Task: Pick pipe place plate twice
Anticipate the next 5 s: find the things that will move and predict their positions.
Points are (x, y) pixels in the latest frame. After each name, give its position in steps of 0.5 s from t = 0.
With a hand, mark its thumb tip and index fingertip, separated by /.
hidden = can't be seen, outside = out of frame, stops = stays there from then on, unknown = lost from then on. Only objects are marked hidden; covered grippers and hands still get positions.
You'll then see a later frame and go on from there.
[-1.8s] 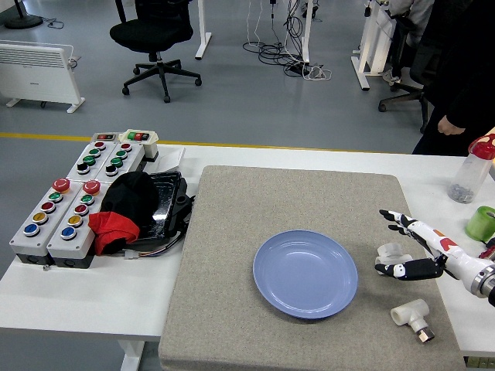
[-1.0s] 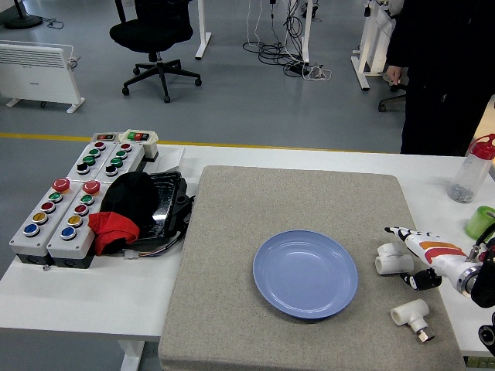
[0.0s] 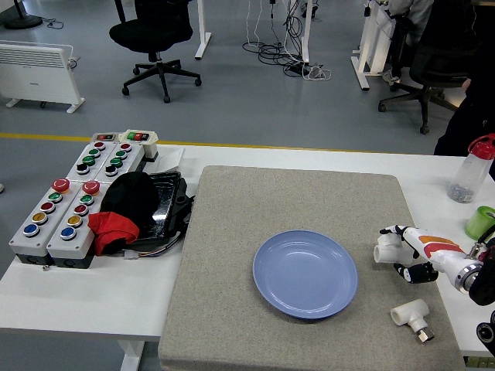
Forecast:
white plastic pipe tee fitting: (392, 249) (356, 222) (315, 241) (306, 255) (302, 266) stops
robot hand: (394, 265)/(381, 232) (358, 239)/(343, 202) (318, 257)/(302, 223) (311, 271)/(292, 237) (306, 282)/(288, 236) (317, 267)/(306, 209) (361, 274)/(351, 214) (403, 312)/(388, 250) (415, 340)/(395, 280) (422, 343)/(400, 288) (424, 343)/(400, 294)
human hand: (467, 87)/(464, 89) (479, 134)/(475, 137) outside outside outside outside outside (489, 114)/(483, 118) outside outside outside

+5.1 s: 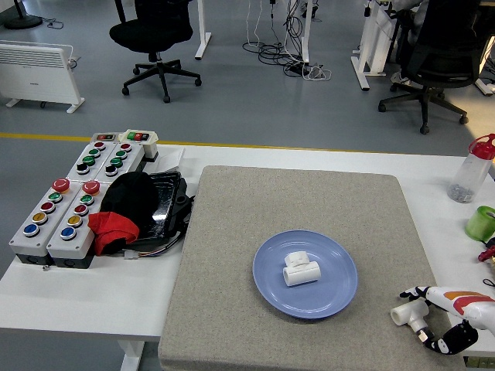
white pipe fitting with metal end: (412, 318) (411, 318) (408, 316) (405, 312) (398, 290) (367, 262) (338, 273) (330, 281) (329, 282) (335, 286) (341, 286)
robot hand: (425, 343)/(400, 295) (426, 342)/(398, 299) (423, 337)/(396, 299) (420, 332)/(394, 295) (412, 311)/(389, 274) (381, 283)/(357, 246) (353, 292)/(328, 256) (344, 299)/(318, 265) (335, 296)/(308, 261) (330, 284)/(306, 242) (346, 243)/(333, 195)

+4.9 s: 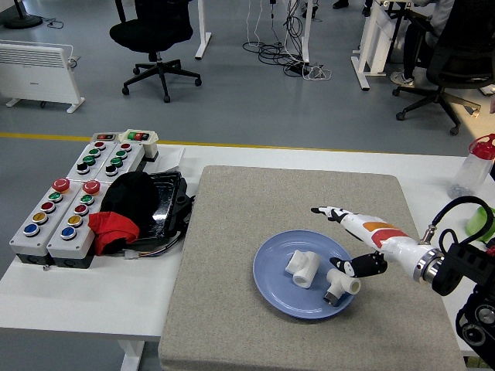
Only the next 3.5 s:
white plastic pipe tee fitting: (303, 268) (303, 268) (303, 268) (303, 268) (303, 268) (314, 270) (320, 267) (380, 277)
white pipe fitting with metal end: (341, 286) (341, 286) (341, 286) (341, 286) (341, 286) (342, 288) (338, 285) (401, 306)
robot hand: (330, 260)/(312, 209) (408, 174)/(419, 136) (455, 165)/(465, 148) (470, 173)/(476, 164) (470, 174)/(477, 165) (471, 172)/(479, 163) (472, 171)/(481, 162) (473, 168)/(482, 160)
human hand: outside (491, 117)/(484, 121) (466, 107)/(460, 112) (416, 126)/(411, 128) (365, 211)/(349, 227) (348, 273)/(336, 299) (344, 277)/(338, 297) (410, 298)/(400, 318)

